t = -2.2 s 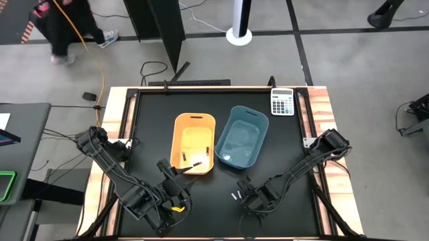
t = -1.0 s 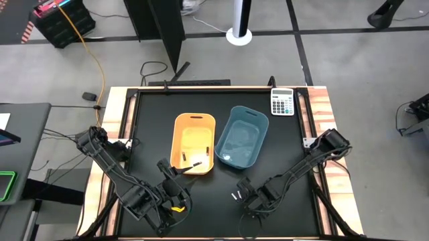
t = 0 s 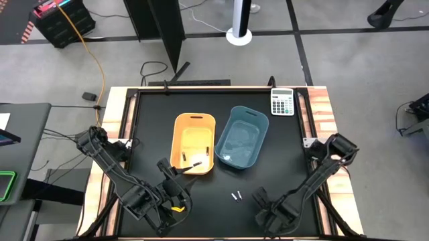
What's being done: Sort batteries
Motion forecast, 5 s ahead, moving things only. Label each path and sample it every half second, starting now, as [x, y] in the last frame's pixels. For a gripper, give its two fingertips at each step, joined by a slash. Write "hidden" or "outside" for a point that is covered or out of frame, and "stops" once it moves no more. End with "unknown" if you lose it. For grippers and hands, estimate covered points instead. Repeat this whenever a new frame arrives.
right gripper: [256, 216]/[258, 213] [253, 215]/[255, 212] [250, 214]/[252, 211] [249, 214]/[251, 211] [249, 214]/[250, 211] [249, 214]/[250, 212] [248, 213]/[249, 211] [246, 212]/[248, 210] [245, 212]/[247, 209] stops

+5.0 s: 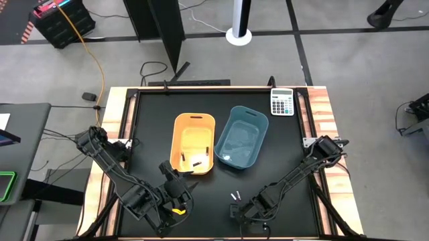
left gripper: [194, 171]/[199, 182] [194, 171]/[199, 182] [194, 171]/[199, 182] [194, 171]/[199, 182] [194, 171]/[199, 182] [194, 171]/[199, 182] [194, 171]/[199, 182] [194, 171]/[199, 182] [191, 175]/[197, 186] [187, 179]/[193, 189] [184, 174]/[191, 183]
right gripper: [245, 210]/[246, 207] [244, 209]/[245, 206] [244, 209]/[245, 206] [243, 208]/[244, 206] [243, 208]/[244, 205] [241, 206]/[243, 204] [237, 203]/[239, 200] [230, 192]/[231, 190] [228, 171]/[229, 169] [236, 145]/[237, 142] [239, 141]/[241, 139]

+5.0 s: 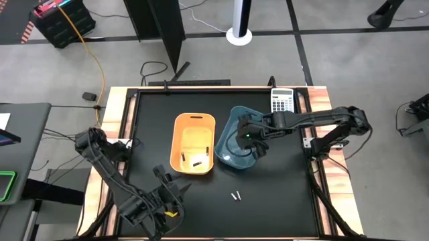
left gripper: [184, 174]/[191, 183] [190, 163]/[194, 173] [201, 158]/[203, 169] [202, 156]/[204, 167] [202, 155]/[202, 166] stops
right gripper: [239, 141]/[241, 139] [239, 149]/[239, 141] [241, 186]/[243, 178] [239, 198]/[242, 190] [236, 203]/[241, 195] [236, 201]/[241, 194] [235, 199]/[241, 193] stops

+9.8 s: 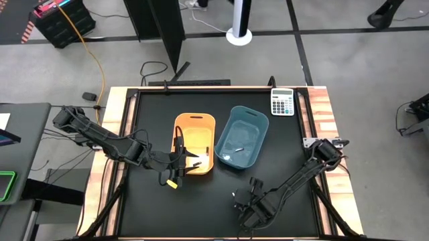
blue plastic bin: [241, 137] [241, 137] [241, 137] [243, 129] [245, 118] [247, 111] stops
right gripper: [237, 197]/[240, 195] [249, 188]/[252, 186] [262, 180]/[264, 177] [265, 160]/[266, 157] [265, 137]/[266, 134] [265, 126]/[265, 122] [264, 130]/[265, 126] [266, 133]/[267, 129] [269, 137]/[269, 132] [269, 140]/[269, 134] [267, 143]/[268, 136]

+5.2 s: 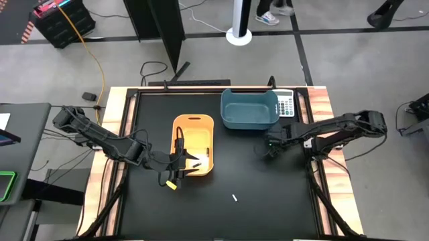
right gripper: [267, 144]/[267, 137] [267, 146]/[267, 139] [266, 148]/[267, 141] [266, 149]/[267, 143] [266, 149]/[267, 144] [265, 149]/[265, 145] [263, 147]/[264, 145] [260, 142]/[261, 140] [257, 136]/[258, 134] [255, 125]/[256, 123] [256, 115]/[257, 112]

